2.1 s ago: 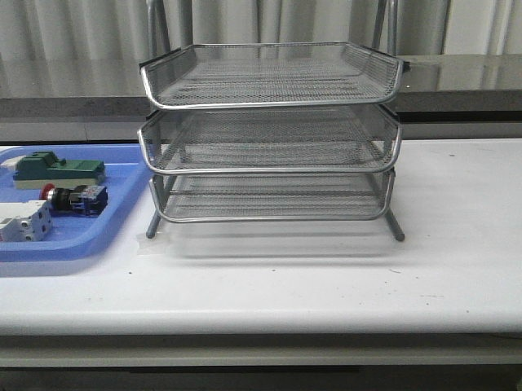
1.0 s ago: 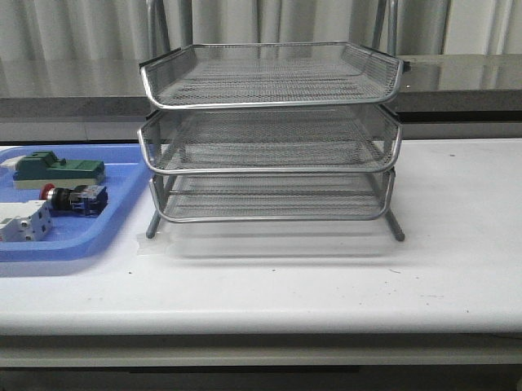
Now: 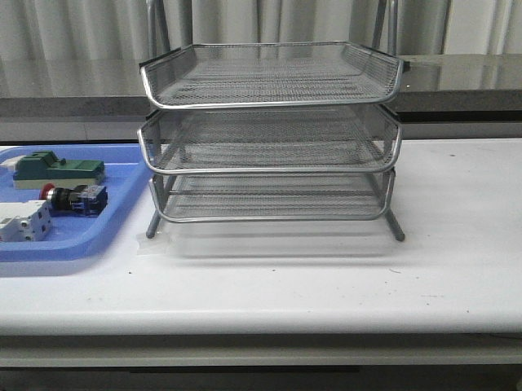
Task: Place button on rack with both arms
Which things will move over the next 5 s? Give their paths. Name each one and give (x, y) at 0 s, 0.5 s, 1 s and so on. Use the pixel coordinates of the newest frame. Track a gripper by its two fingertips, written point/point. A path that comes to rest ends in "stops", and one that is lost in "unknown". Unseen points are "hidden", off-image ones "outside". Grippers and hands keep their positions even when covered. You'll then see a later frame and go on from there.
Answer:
silver mesh tray: (270, 141) (270, 141) (270, 141) (270, 141) (270, 141) (271, 152) (273, 162) (274, 174) (273, 178) stops
robot's right gripper: outside (519, 124)/outside (431, 116)/(450, 142) (390, 146)/(407, 169) (364, 151)/(380, 172) (368, 160)/(375, 169) (388, 201)/(396, 211) (423, 217)/(434, 229) (427, 175)/(471, 217) outside outside

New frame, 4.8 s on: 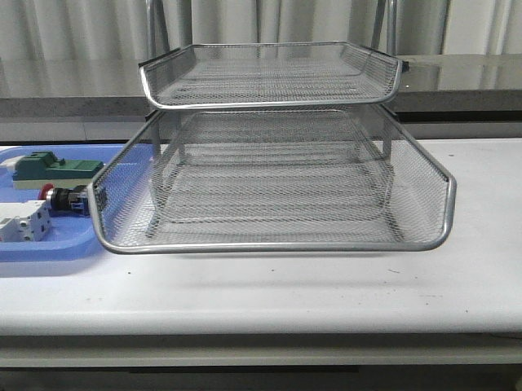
robot's left gripper: outside outside outside outside outside outside outside outside outside outside/(28, 89) (58, 133)/(69, 148)

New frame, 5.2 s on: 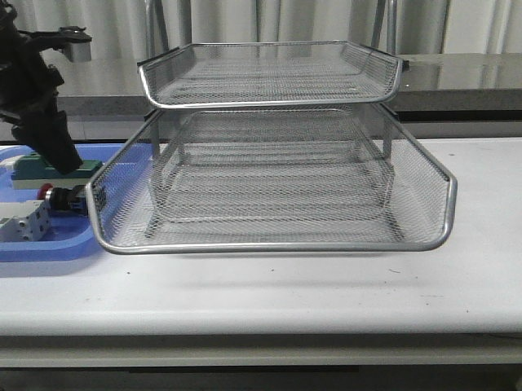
red push button switch: (73, 200) (73, 200) (75, 181) (76, 163) (100, 118) (130, 65) (160, 12) (263, 129) (269, 159) (270, 173) (270, 173)
robot's left gripper: (63, 152)/(70, 167) (75, 183)/(80, 200) (86, 203)/(90, 222) (90, 177)/(92, 188) (73, 104)/(79, 113) (58, 28)/(64, 37) (182, 10)/(188, 17) (288, 126)/(297, 141) (293, 143)/(307, 166) (289, 118)/(310, 134) outside

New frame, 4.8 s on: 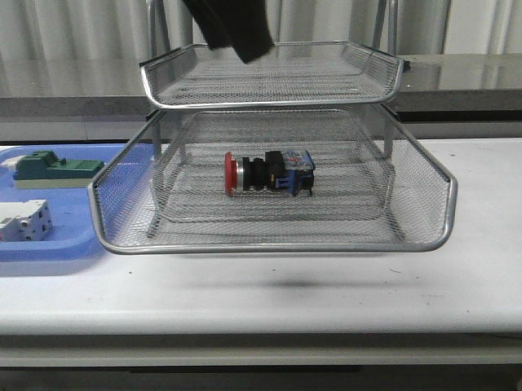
red push button switch: (270, 173) (270, 173) (270, 173) (270, 173) (270, 173) (270, 173) (270, 173) (270, 173) (270, 171) (270, 165) (270, 159)
silver mesh tray: (272, 180) (272, 180) (272, 180) (272, 180) (272, 180) (272, 180) (272, 180) (272, 180) (272, 179) (272, 172) (272, 166)
robot's left gripper: (229, 33)/(252, 44) outside outside outside outside outside outside stops
robot's right gripper: outside outside outside outside outside outside outside outside (382, 174)/(382, 174) (309, 308)/(309, 308) (299, 291)/(299, 291)

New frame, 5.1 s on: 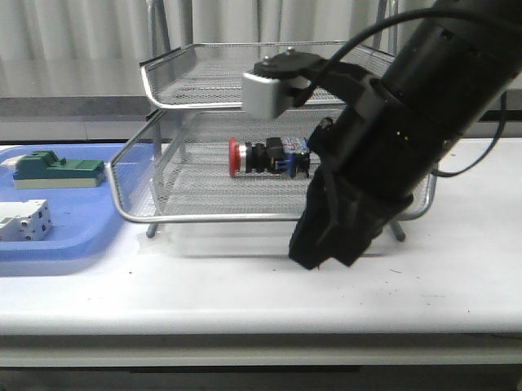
red push button switch: (270, 157) (270, 137) stops
silver mesh tray: (272, 165) (271, 148) stops
robot's right gripper: (299, 262)/(299, 262) (318, 200)/(318, 200) (328, 163)/(328, 163) outside outside outside outside outside outside stops

